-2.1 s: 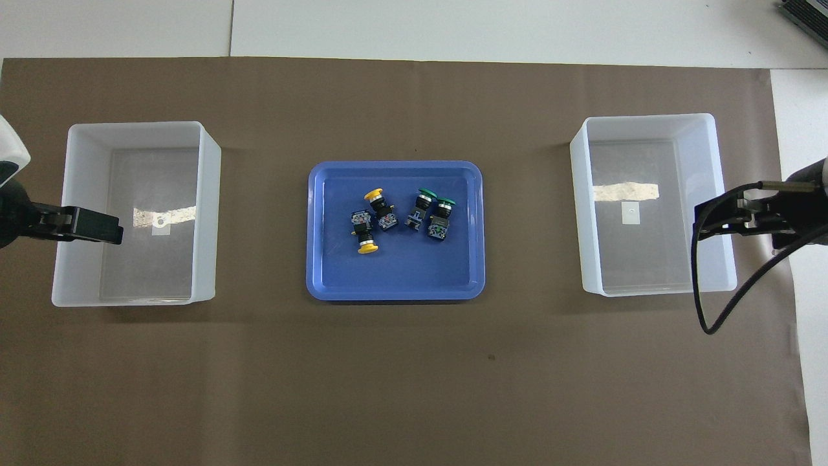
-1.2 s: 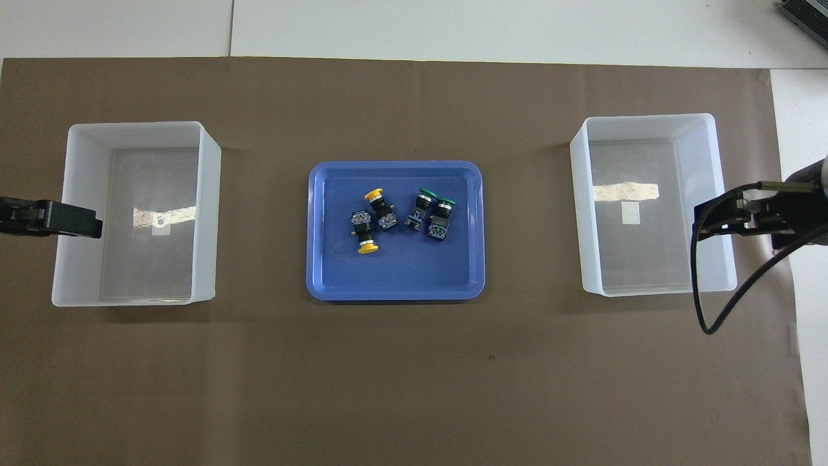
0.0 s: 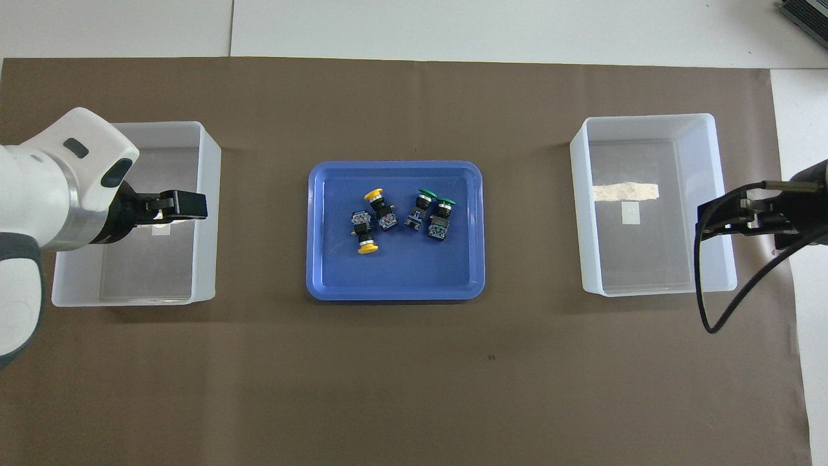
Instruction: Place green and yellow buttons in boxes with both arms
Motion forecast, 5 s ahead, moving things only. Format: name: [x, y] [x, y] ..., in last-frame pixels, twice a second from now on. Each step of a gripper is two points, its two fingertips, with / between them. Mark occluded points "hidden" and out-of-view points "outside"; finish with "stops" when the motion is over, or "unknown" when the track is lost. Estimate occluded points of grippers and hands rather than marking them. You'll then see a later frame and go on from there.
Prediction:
yellow push button: [365, 232] [365, 232] [365, 232] [365, 232] [365, 232] [365, 232] [365, 232] [359, 229] [310, 211] [212, 188] [142, 193]
robot's left gripper: [230, 200]/[170, 211] [318, 184]/[271, 201] [369, 203]/[327, 220] [381, 214]/[341, 230] [374, 213]/[336, 229] [376, 223]/[345, 236] [377, 221]/[342, 235] [370, 233]/[353, 239] [329, 213]/[313, 218] [216, 183]/[198, 187] [129, 193]/[111, 196]
robot's right gripper: [776, 241]/[702, 232] [776, 241]/[702, 232] [774, 234]/[700, 225] [705, 201]/[639, 191] [587, 190]/[532, 175] [553, 184]/[502, 167] [541, 186]/[490, 170] [535, 185]/[484, 169] [512, 181]/[463, 167] [462, 208]/[416, 198] [442, 214]/[404, 207]

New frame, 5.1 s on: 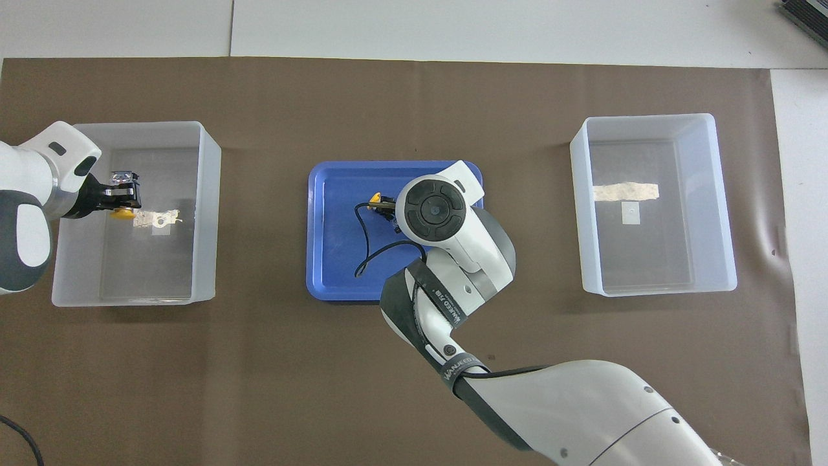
yellow push button: [124, 194] [158, 224] [158, 224] [158, 224] [158, 224] hidden hidden [158, 224] stops
green push button: hidden hidden hidden hidden hidden hidden hidden [586, 197] [645, 192] [648, 189] [635, 186]
robot's left gripper: [135, 202]/[118, 204] [163, 218]/[135, 221] [157, 195]/[107, 199] [184, 159]/[134, 177] [252, 155]/[208, 185] [286, 149]/[251, 188] [371, 182]/[342, 220] [390, 186]/[361, 221] [387, 184]/[357, 218] [389, 188]/[359, 221] [394, 186]/[363, 218]
robot's right gripper: [433, 211]/[402, 206] [432, 207]/[407, 202] [436, 204]/[411, 198] [434, 201]/[410, 195] [430, 203]/[415, 200] [456, 179]/[439, 174] [515, 187]/[497, 181] [595, 189]/[576, 187] [661, 187]/[643, 188] [650, 187]/[633, 188] [643, 177]/[627, 178]

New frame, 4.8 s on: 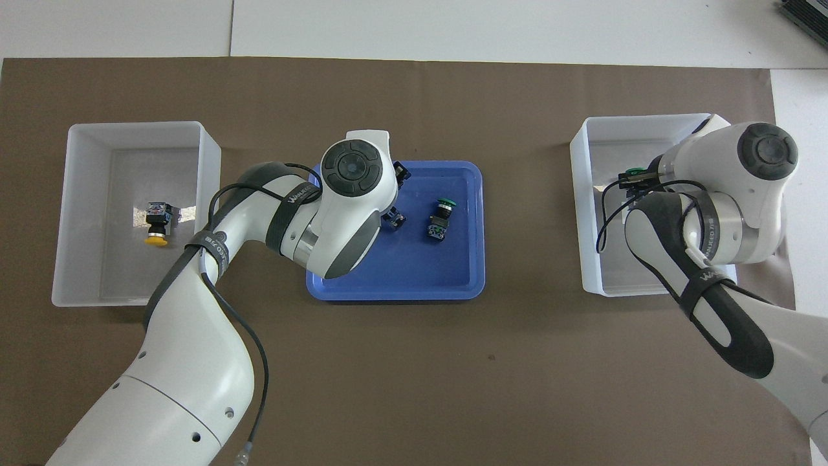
yellow push button: [386, 208] [387, 210] [378, 208] [285, 181] [146, 187] [136, 224] [129, 234] stops
green push button: [440, 219] [440, 219] [440, 219] [440, 219] [440, 219] [440, 219] hidden hidden hidden hidden [625, 154]
robot's left gripper: [393, 185]/[362, 217] [391, 198]/[372, 216] [378, 199]/[366, 209] [289, 163]/[273, 173] [148, 167]/[130, 173] [142, 217]/[126, 220] [152, 217]/[116, 223] [146, 187]/[94, 191] [136, 196]/[74, 194] [97, 220]/[24, 215] [98, 223]/[25, 219]
robot's right gripper: [642, 182]/[627, 184] [644, 172]/[621, 173] [665, 152]/[618, 153] [671, 155]/[619, 154] [575, 170]/[523, 163] [477, 195]/[429, 187] [463, 208]/[418, 203] [454, 220]/[421, 217] [455, 203]/[435, 200] [559, 158]/[536, 157] [640, 156]/[618, 159]

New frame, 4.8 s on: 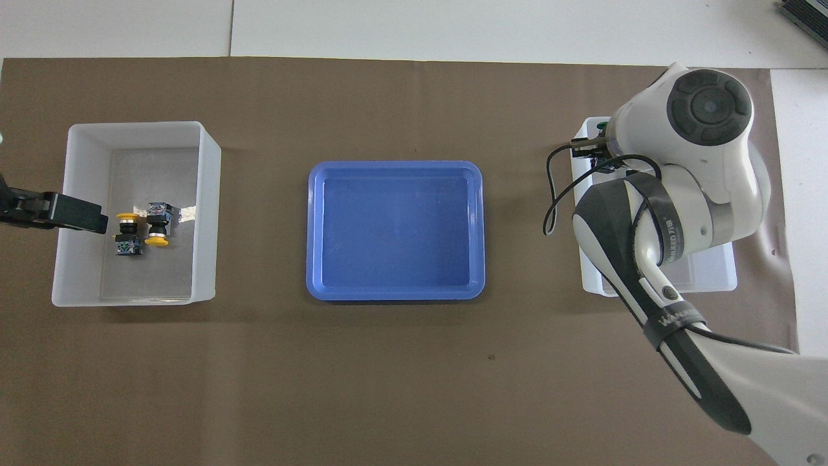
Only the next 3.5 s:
green push button: [605, 144] [648, 166] [660, 189] [652, 195] stops
robot's right gripper: [611, 149]/[588, 151] [659, 169]/[638, 175] [670, 188]/[651, 194] [672, 186]/[640, 197] [683, 171]/[635, 182] [696, 169]/[640, 168] [764, 196]/[694, 191] [777, 210]/[706, 202]

